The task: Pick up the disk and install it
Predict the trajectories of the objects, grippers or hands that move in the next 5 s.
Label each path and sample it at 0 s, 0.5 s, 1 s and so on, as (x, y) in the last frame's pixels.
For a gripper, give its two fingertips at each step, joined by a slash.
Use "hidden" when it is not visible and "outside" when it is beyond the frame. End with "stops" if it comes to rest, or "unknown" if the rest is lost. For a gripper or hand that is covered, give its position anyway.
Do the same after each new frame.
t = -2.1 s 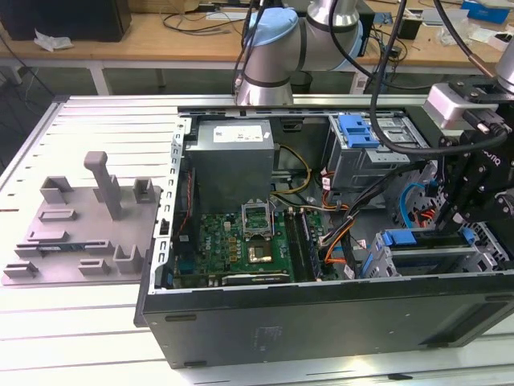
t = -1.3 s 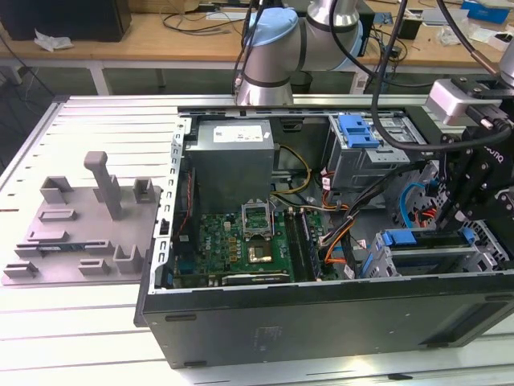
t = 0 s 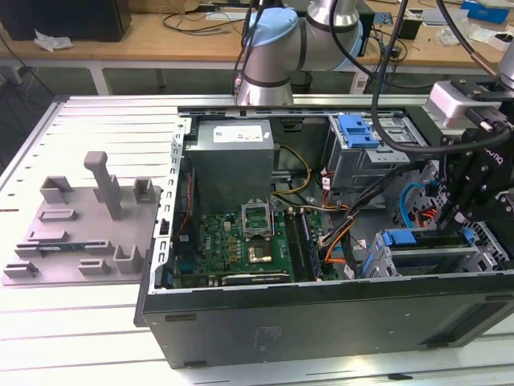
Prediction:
gripper: (444, 223)/(447, 227) (444, 223)/(447, 228) (444, 224)/(447, 228) (443, 225)/(446, 229) (442, 226)/(445, 230) (442, 226)/(445, 231) (441, 217)/(452, 233) (446, 197)/(466, 224) (447, 192)/(469, 219) stops

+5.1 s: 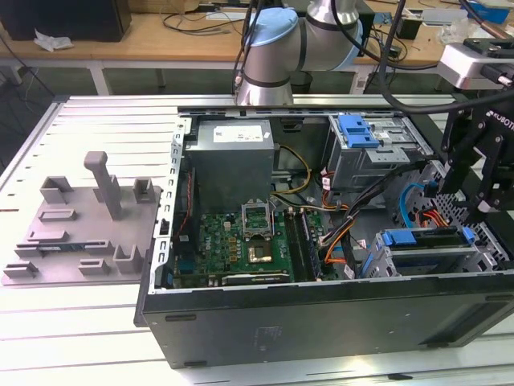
gripper: (448, 193)/(469, 219) (448, 193)/(469, 219) (444, 187)/(465, 212) (437, 180)/(459, 202) (437, 176)/(460, 195) (436, 172)/(460, 187) (440, 177)/(456, 187) (437, 182)/(450, 189) (430, 182)/(442, 189) (428, 184)/(440, 192) (426, 186)/(437, 193)

